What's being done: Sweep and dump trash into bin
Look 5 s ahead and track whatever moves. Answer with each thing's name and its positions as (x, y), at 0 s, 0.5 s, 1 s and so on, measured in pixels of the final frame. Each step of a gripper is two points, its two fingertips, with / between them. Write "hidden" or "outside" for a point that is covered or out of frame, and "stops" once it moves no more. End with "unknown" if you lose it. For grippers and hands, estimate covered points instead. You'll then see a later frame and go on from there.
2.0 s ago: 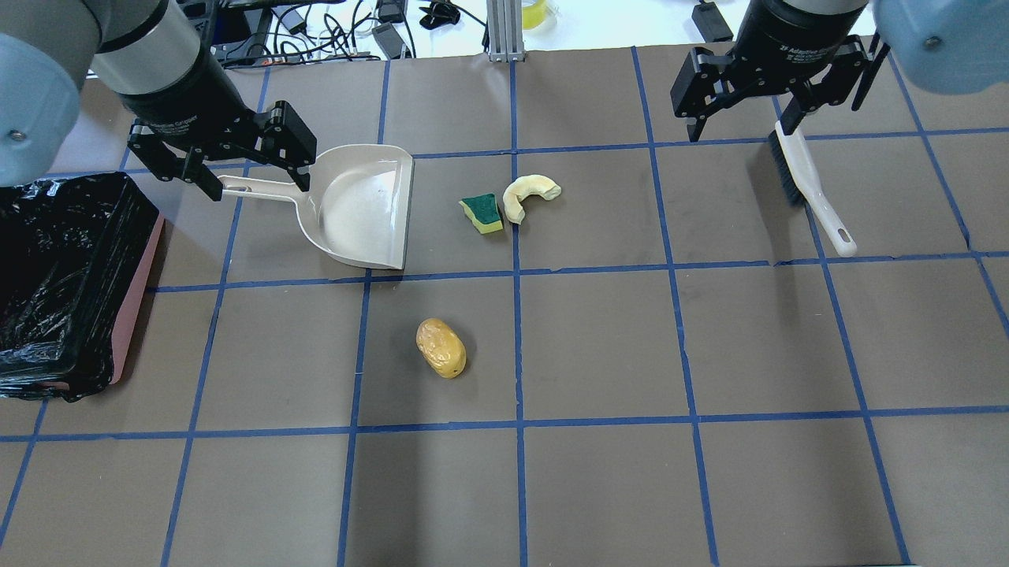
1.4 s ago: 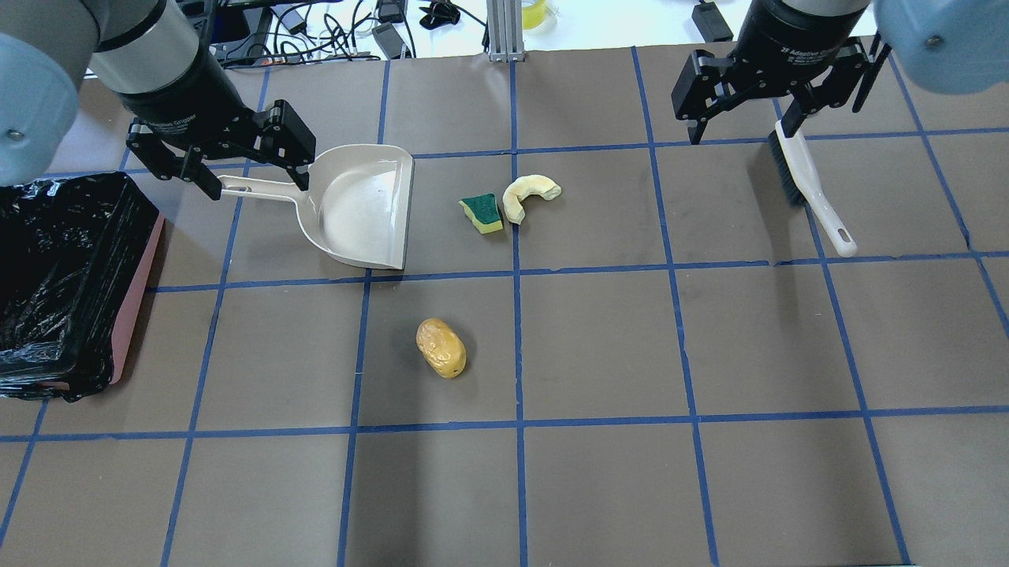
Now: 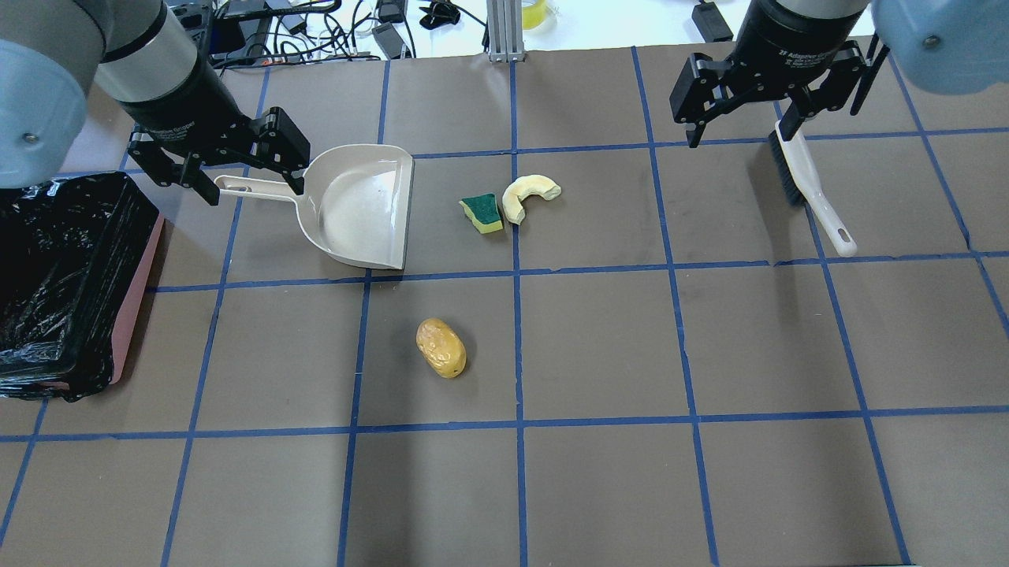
robot's left gripper: (222, 201)/(300, 190) (219, 202)/(297, 192) (218, 200)/(296, 190) (212, 182)/(284, 155) (220, 195)/(270, 147) (239, 177)/(268, 126) (241, 183)/(265, 137) (221, 208)/(241, 165) (233, 211)/(248, 167) (248, 212)/(259, 169) (255, 209)/(263, 177)
robot's right gripper: (693, 141)/(779, 135) (693, 140)/(778, 134) (718, 133)/(798, 128) (775, 136)/(844, 131) (802, 166)/(861, 159) (796, 207)/(849, 201) (807, 226)/(857, 218) (815, 237)/(859, 230) (815, 244)/(853, 238) (822, 241)/(845, 238) (826, 239)/(843, 237)

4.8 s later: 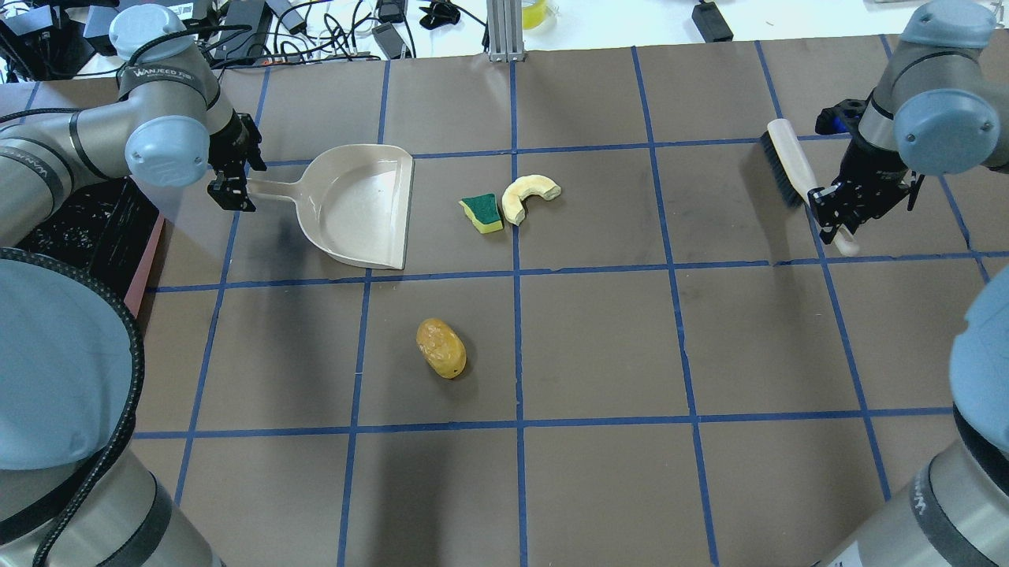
beige dustpan: (341, 203) (341, 199) (346, 195) (358, 190) (366, 189) (374, 188) (382, 187) stops
white hand brush with black bristles: (804, 183) (804, 174) (781, 169) (712, 175) (652, 194) (593, 213) (534, 229) (483, 218) (439, 204) (439, 186) (466, 184)
green and yellow sponge: (481, 213) (481, 213) (481, 213) (480, 213) (478, 213) (475, 214) (468, 215) (425, 218) (387, 220) stops
pale yellow curved food piece: (528, 194) (528, 194) (528, 194) (527, 194) (521, 194) (515, 195) (504, 195) (454, 190) (411, 185) stops
robot's left gripper: (250, 211)/(260, 172) (262, 201)/(266, 185) (260, 189)/(264, 172) (282, 178)/(287, 161) (301, 185)/(304, 169) stops
robot's right gripper: (825, 240)/(843, 237) (828, 235)/(845, 233) (806, 224)/(824, 220) (716, 233)/(734, 229) (611, 260)/(629, 259) (563, 278)/(580, 280) (518, 285)/(535, 289) (449, 279)/(465, 283) (407, 256)/(423, 261) (412, 239)/(428, 244) (449, 242)/(466, 245)

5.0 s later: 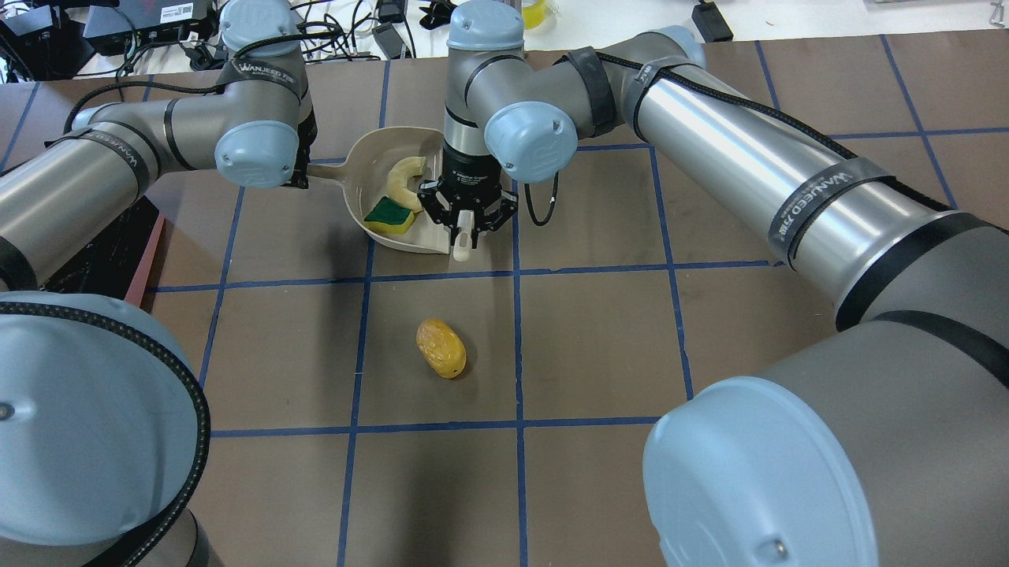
beige dustpan: (383, 187) (370, 189) (349, 195) (321, 242) (322, 289) (328, 316) (336, 316) (340, 314) stops
white hand brush with black bristles: (468, 184) (504, 227) (538, 288) (513, 362) (482, 386) (459, 393) (443, 387) (426, 378) (410, 368) (395, 359) (430, 344)
green and yellow sponge: (388, 216) (374, 218) (352, 224) (321, 270) (325, 318) (334, 346) (341, 346) (341, 343) (336, 339) stops
pale yellow curved food piece: (405, 181) (393, 184) (373, 191) (345, 236) (347, 280) (355, 305) (361, 308) (360, 304) (354, 295) (348, 287) (351, 282)
orange-yellow potato: (441, 348) (441, 348) (441, 348) (441, 348) hidden hidden hidden hidden hidden hidden (375, 296)
robot's left gripper: (302, 187)/(304, 170) (297, 189)/(299, 172) (265, 188)/(269, 171) (230, 233)/(236, 215) (228, 292)/(234, 273) (234, 317)/(238, 297) (244, 322)/(248, 302) (248, 322)/(252, 302) stops
robot's right gripper: (455, 243)/(472, 245) (501, 268)/(520, 269) (537, 345)/(558, 346) (516, 417)/(536, 420) (468, 451)/(487, 457) (439, 453)/(457, 460) (421, 446)/(438, 452) (390, 431)/(408, 436) (372, 417)/(390, 419) (380, 411)/(399, 412) (426, 400)/(444, 399)

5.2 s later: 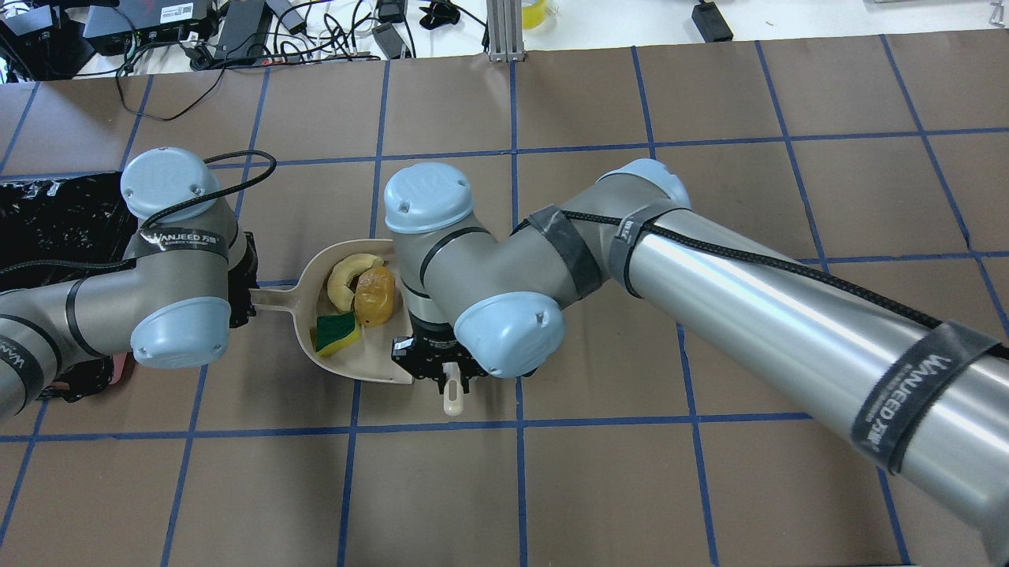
beige dustpan: (342, 309) (338, 264) (322, 208) (232, 175) (126, 175) (78, 192) (31, 209) (10, 214) (11, 209) (14, 196) (11, 180)
white hand brush with black bristles: (449, 334) (566, 276) (689, 229) (769, 199) (810, 197) (812, 202) stops
green and yellow sponge: (336, 332) (336, 290) (319, 238) (235, 208) (129, 208) hidden hidden hidden hidden hidden (2, 249)
pale yellow curved food piece: (352, 280) (352, 234) (333, 180) (249, 144) (137, 143) (87, 154) (37, 165) (13, 165) (11, 157) (17, 216) (60, 276)
orange-yellow potato: (375, 296) (375, 251) (360, 195) (268, 162) (157, 164) (99, 184) (42, 204) (15, 213) (14, 213) (32, 283) (50, 326)
robot's left gripper: (251, 314)/(254, 294) (248, 274)/(252, 255) (222, 221)/(225, 200) (136, 196)/(138, 175) (12, 205)/(14, 183) outside outside outside outside outside outside
robot's right gripper: (447, 387)/(466, 386) (544, 336)/(564, 337) (670, 289)/(691, 290) (778, 264)/(798, 264) (828, 262)/(847, 260) (835, 267)/(853, 265) (832, 271)/(850, 269) (830, 272)/(848, 271) (828, 270)/(849, 269) (813, 259)/(873, 255) (838, 212)/(905, 206)

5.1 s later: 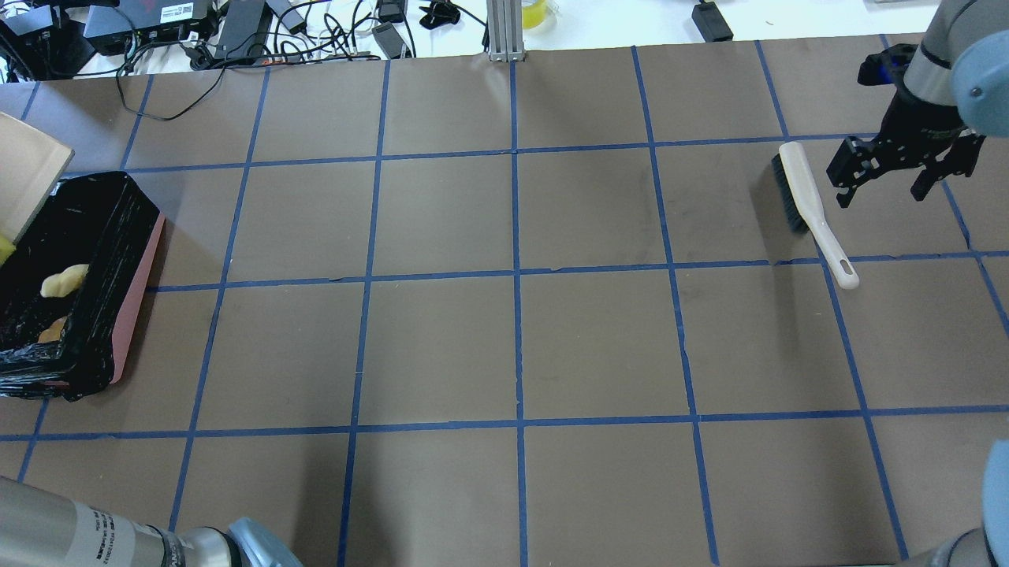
beige dustpan: (11, 178) (7, 159) (13, 141) (98, 110) (196, 118) (302, 147) (333, 172) (340, 179) (344, 186) (340, 193) (335, 199)
green and yellow sponge: (2, 249) (57, 317) (57, 317) (57, 317) (57, 317) (57, 317) hidden hidden hidden hidden hidden
pale yellow curved food piece: (65, 282) (87, 258) stops
robot's left gripper: outside outside outside outside (129, 89)/(135, 68) (219, 134)/(225, 115) (248, 165)/(254, 148) (257, 175)/(262, 158) (262, 184)/(266, 168) (262, 189)/(266, 173) (250, 193)/(255, 177)
robot's right gripper: (842, 206)/(912, 199) (862, 143)/(949, 136) (744, 119)/(834, 114) (711, 141)/(799, 139) (705, 124)/(791, 122) (701, 96)/(787, 96) (700, 98)/(786, 97) stops

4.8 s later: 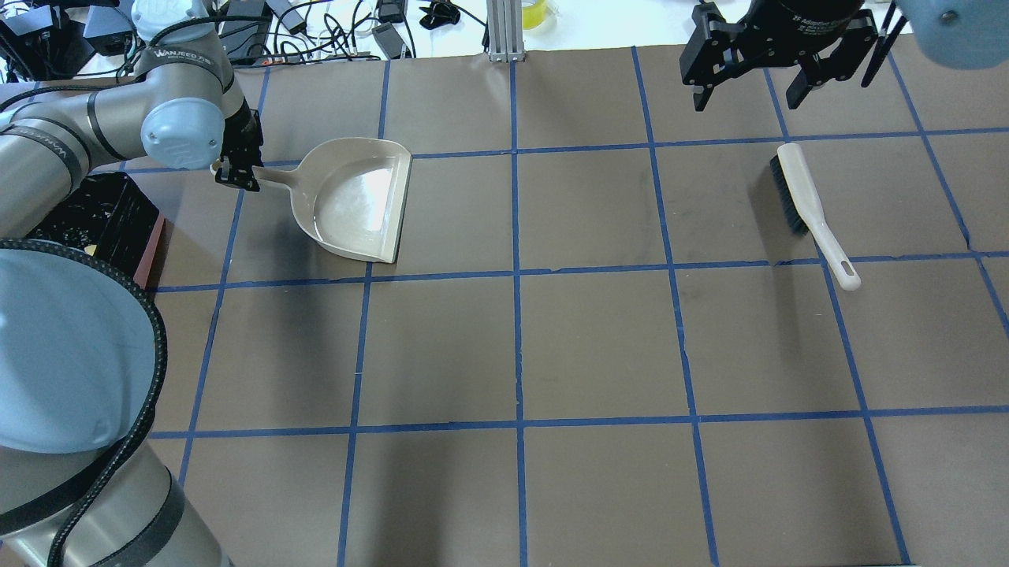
robot's left gripper: (255, 191)/(259, 175) (249, 195)/(254, 179) (257, 197)/(262, 182) (261, 195)/(266, 179) (259, 192)/(267, 168) (241, 162)/(257, 131) (209, 129)/(243, 93) (244, 131)/(299, 92) (291, 146)/(356, 125) (238, 160)/(314, 163) (204, 173)/(283, 178)

